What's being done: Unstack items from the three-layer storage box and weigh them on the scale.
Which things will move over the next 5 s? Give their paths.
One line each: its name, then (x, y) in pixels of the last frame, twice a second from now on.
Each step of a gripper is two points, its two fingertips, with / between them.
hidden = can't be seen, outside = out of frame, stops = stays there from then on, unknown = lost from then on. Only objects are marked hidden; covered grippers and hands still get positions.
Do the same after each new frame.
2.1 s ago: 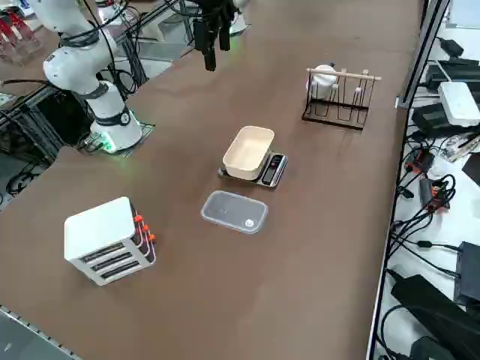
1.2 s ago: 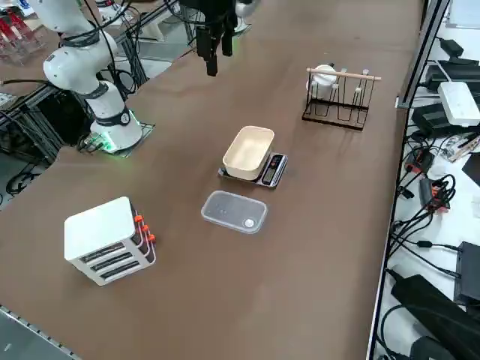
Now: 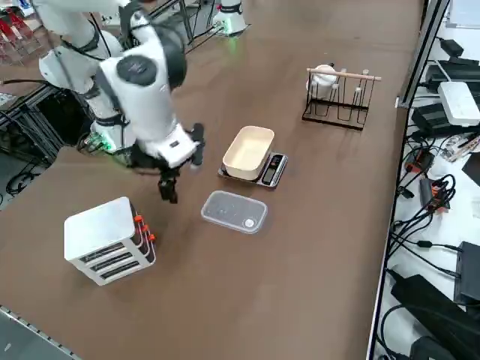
translucent drawer with orange handle: (110, 229) (110, 229) (110, 229) (110, 229) (110, 229) (110, 229) (110, 229) (112, 229) (119, 226) (134, 220) (149, 214)
gripper: (174, 201)/(177, 175) (147, 219)/(145, 194) (148, 226)/(145, 206) (141, 231)/(139, 214) (141, 228)/(140, 219) (141, 227)/(140, 220) (141, 226)/(140, 222) (141, 225)/(141, 221) (149, 221)/(148, 218) (169, 212)/(168, 209) (181, 209)/(180, 205)

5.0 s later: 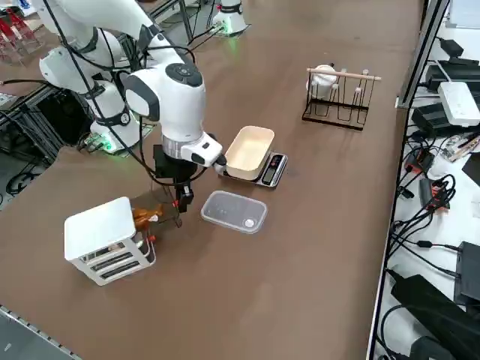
brown toy chicken drumsticks: (146, 215) (146, 215) (146, 215) (146, 215) (146, 215) (148, 214) (156, 207) (188, 179) (219, 150) (234, 145) (242, 146)
gripper: (181, 209)/(180, 205) (189, 204)/(185, 186) (166, 197)/(163, 172) (146, 223)/(146, 198) (153, 227)/(152, 204) (152, 229)/(152, 210) (163, 215)/(163, 205) (189, 186)/(190, 176) (223, 157)/(226, 148) (250, 148)/(255, 139) (246, 153)/(258, 135)

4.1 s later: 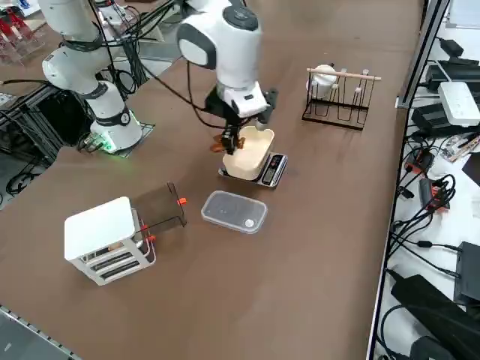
translucent drawer with orange handle: (153, 212) (153, 212) (153, 212) (153, 212) (145, 216) (136, 220) (126, 223) (116, 227) (110, 229) stops
brown toy chicken drumsticks: (227, 143) (236, 145) (244, 147) (253, 148) stops
gripper: (231, 152)/(235, 144) (250, 149)/(257, 138) (241, 154)/(251, 136) (201, 168)/(202, 167) (188, 187)/(188, 187) (169, 202)/(169, 201) (149, 210)/(149, 210) (139, 214)/(139, 214) (141, 214)/(141, 213) (163, 211)/(165, 196) (155, 228)/(156, 215)

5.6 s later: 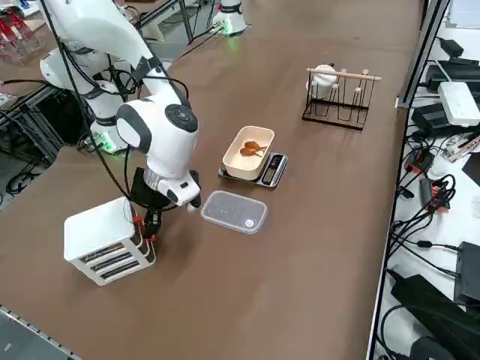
translucent drawer with orange handle: (117, 240) (117, 240) (117, 240) (120, 239) (132, 235) (143, 230) (150, 227) (153, 227) stops
gripper: (146, 237)/(148, 223) (147, 238)/(148, 225) (147, 235)/(147, 230) (147, 234)/(147, 231) (151, 232)/(151, 229) (176, 221)/(175, 218) (183, 220)/(182, 217) (184, 219)/(184, 216) (193, 217)/(192, 197) (158, 215)/(164, 190) (152, 232)/(159, 207)

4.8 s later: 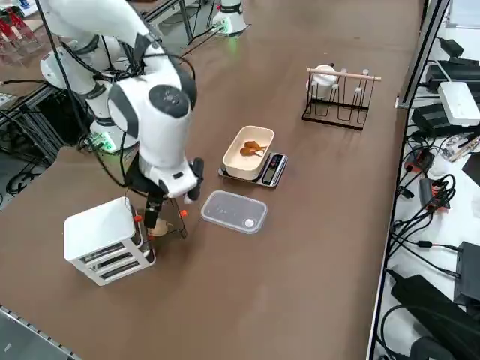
pale garlic bulb: (158, 227) (158, 227) (158, 227) (162, 219) (166, 210) (178, 197) (214, 170) (242, 151) (245, 159) (247, 163) (247, 163)
gripper: (150, 227)/(157, 201) (151, 235)/(158, 210) (151, 241)/(158, 216) (152, 241)/(159, 219) (157, 232)/(163, 214) (169, 205)/(174, 187) (216, 165)/(222, 148) (240, 156)/(247, 142) (244, 158)/(254, 139) (231, 155)/(239, 137) (195, 174)/(195, 170)

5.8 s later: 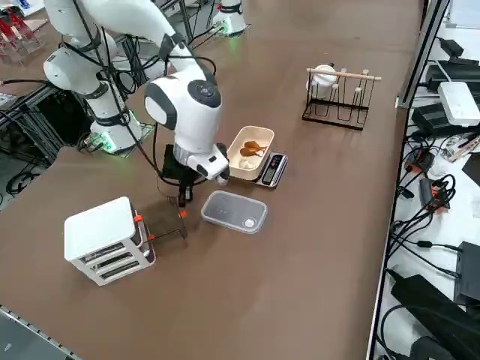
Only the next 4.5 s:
translucent drawer with orange handle: (155, 225) (140, 231) (125, 237) (117, 240) stops
gripper: (181, 204)/(181, 203) (172, 209)/(172, 208) (150, 221)/(150, 220) (145, 223)/(145, 222) (156, 219)/(157, 212) (168, 225)/(169, 210) (161, 241)/(161, 228) (153, 245)/(154, 232) (153, 246)/(154, 233) (153, 245)/(154, 237)

